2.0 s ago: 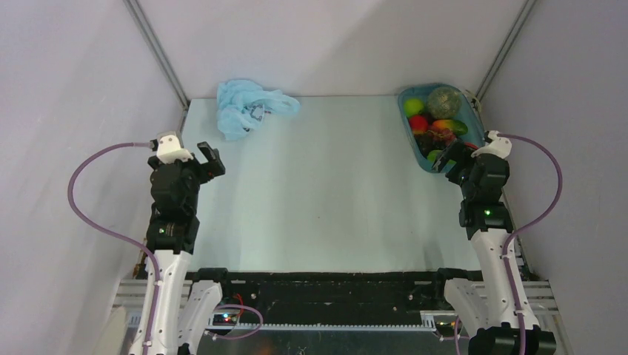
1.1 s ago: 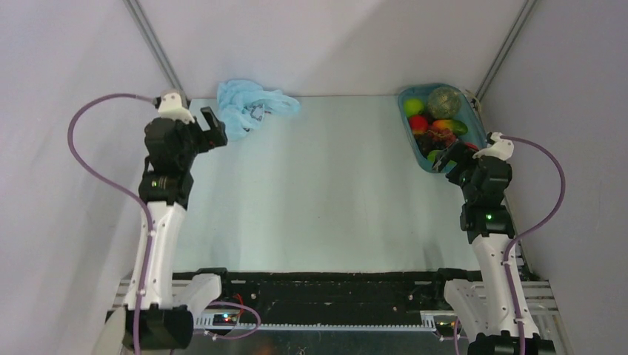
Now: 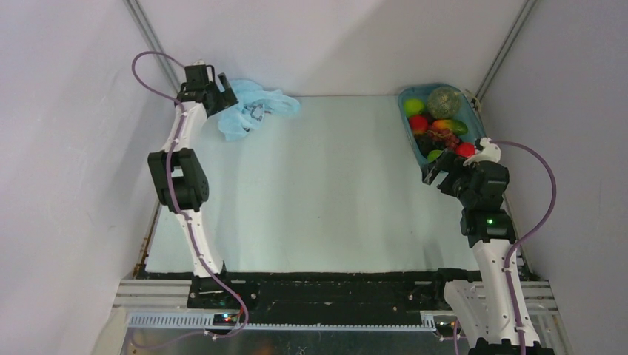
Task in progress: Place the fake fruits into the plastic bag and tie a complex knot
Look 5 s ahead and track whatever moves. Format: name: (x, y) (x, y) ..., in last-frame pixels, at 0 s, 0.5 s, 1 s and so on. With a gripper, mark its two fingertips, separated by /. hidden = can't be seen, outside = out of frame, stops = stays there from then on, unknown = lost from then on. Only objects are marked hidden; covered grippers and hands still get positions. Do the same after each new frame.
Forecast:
light blue plastic bag: (253, 108) (257, 110) (263, 132) (293, 163) (312, 188) (312, 188) (312, 188) (314, 188) (321, 188) (329, 188) (332, 191)
robot's left gripper: (212, 113)/(234, 102) (234, 129)/(235, 129) (242, 144)/(242, 144) (282, 188)/(282, 188) (261, 202)/(284, 196) (282, 175)/(310, 178) (286, 175)/(309, 182) (297, 183)/(297, 183) (310, 171)/(310, 171) (315, 180)/(315, 180) (319, 182)/(319, 182)
robot's right gripper: (423, 166)/(449, 175) (419, 167)/(444, 176) (412, 162)/(435, 173) (365, 195)/(384, 201) (361, 204)/(380, 215) (364, 202)/(383, 215) (363, 202)/(381, 215) (360, 202)/(377, 213) (353, 195)/(369, 202) (347, 200)/(363, 207) (349, 204)/(362, 210)

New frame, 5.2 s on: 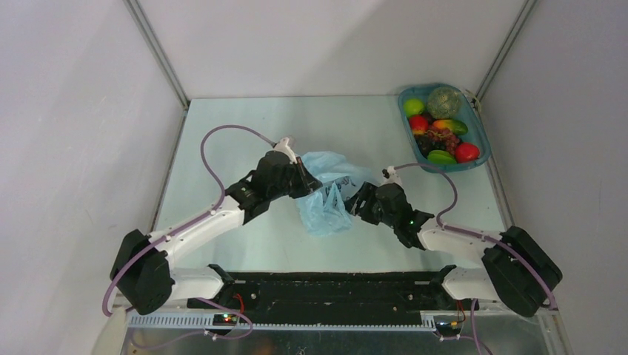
light blue plastic bag: (333, 192) (329, 192) (328, 182) (334, 187) (339, 191) (341, 192) (341, 192) (342, 193) (343, 194) (331, 193) (313, 192)
robot's left gripper: (321, 184)/(321, 184) (322, 186)/(322, 186) (279, 177)/(279, 177) (266, 194)/(279, 193) (264, 163)/(287, 180) (301, 179)/(320, 202) (304, 175)/(330, 196) (309, 174)/(326, 185) (322, 178)/(322, 178) (296, 158)/(296, 158) (291, 170)/(291, 170)
robot's right gripper: (342, 204)/(356, 210) (336, 210)/(340, 211) (375, 193)/(375, 193) (391, 193)/(391, 193) (387, 190)/(387, 190) (386, 192)/(386, 192) (387, 193)/(387, 193) (387, 193)/(387, 193) (388, 192)/(388, 192) (379, 182)/(402, 183) (323, 195)/(340, 193)

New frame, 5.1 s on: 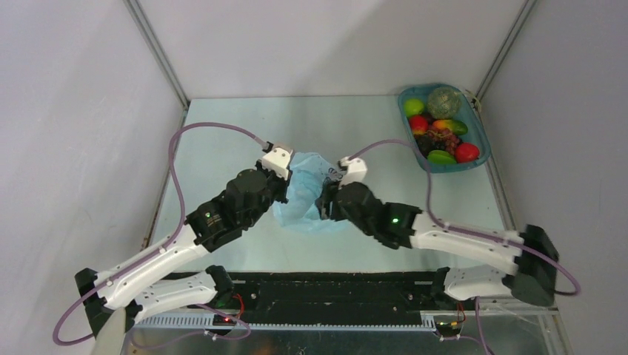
robot's left gripper: (291, 170)/(291, 170) (285, 167)/(285, 167) (284, 166)/(284, 166) (278, 163)/(278, 163) (269, 160)/(269, 160) (240, 153)/(240, 153) (255, 155)/(255, 155) (262, 156)/(262, 156) (263, 156)/(263, 156) (265, 157)/(265, 157) (255, 153)/(255, 153)
robot's right gripper: (317, 201)/(333, 198) (310, 207)/(324, 205) (322, 206)/(337, 205) (339, 203)/(342, 202) (324, 185)/(324, 185) (362, 182)/(362, 182) (386, 198)/(386, 198) (382, 183)/(402, 191) (331, 175)/(346, 173) (301, 186)/(315, 182) (309, 188)/(332, 185)

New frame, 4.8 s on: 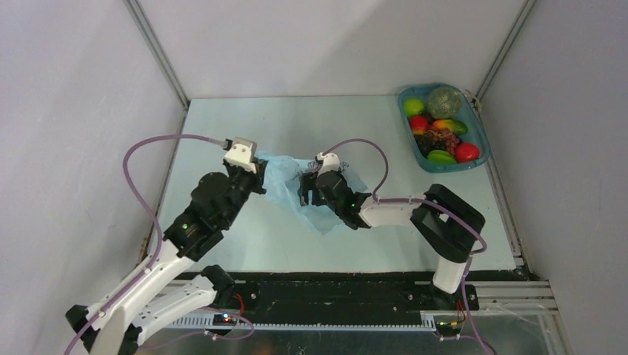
robot's left gripper: (267, 158)/(267, 158) (250, 155)/(250, 155) (270, 162)/(270, 162) (264, 159)/(264, 159) (257, 159)/(257, 159) stops
robot's right gripper: (300, 190)/(321, 186) (313, 186)/(336, 184) (295, 185)/(319, 181) (278, 194)/(298, 184) (290, 187)/(311, 174) (352, 157)/(379, 156) (415, 139)/(439, 147) (455, 154)/(475, 163) (462, 146)/(481, 154) stops

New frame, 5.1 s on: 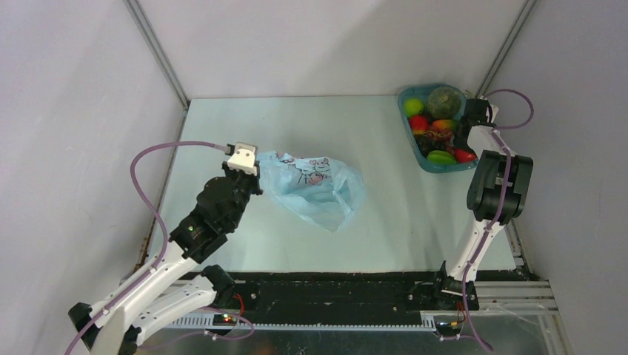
round red fake fruit: (465, 153) hidden (406, 123) (330, 171) (311, 189) (323, 188) stops
robot's right gripper: (460, 147)/(477, 154) (473, 130)/(492, 139) (403, 121)/(423, 123) (303, 187)/(318, 175) (312, 185)/(330, 175) (319, 188)/(337, 179) (315, 187)/(338, 177) (294, 175)/(317, 161) (356, 130)/(383, 127) (431, 132)/(455, 140) (449, 146)/(465, 152)

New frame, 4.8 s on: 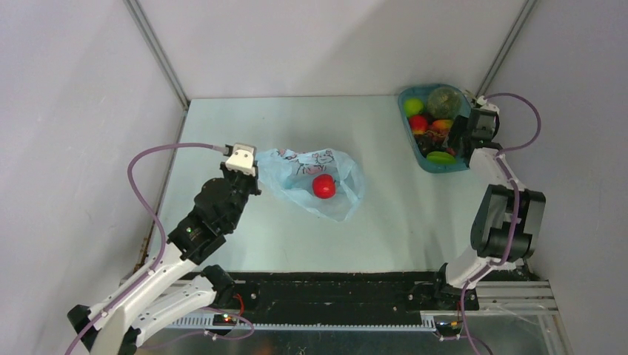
red fake grape bunch: (446, 139) (446, 139) (446, 139) (446, 139) (456, 135) (420, 141) (370, 155) (321, 168) (312, 171) (308, 176) (298, 182)
robot's right gripper: (450, 141)/(469, 148) (448, 146)/(461, 150) (448, 139)/(459, 142) (454, 142)/(454, 142) (464, 131)/(464, 131) (463, 102)/(463, 102) (387, 116)/(387, 116) (322, 162)/(322, 162) (320, 166)/(320, 166) (312, 175)/(312, 175) (299, 180)/(299, 180)

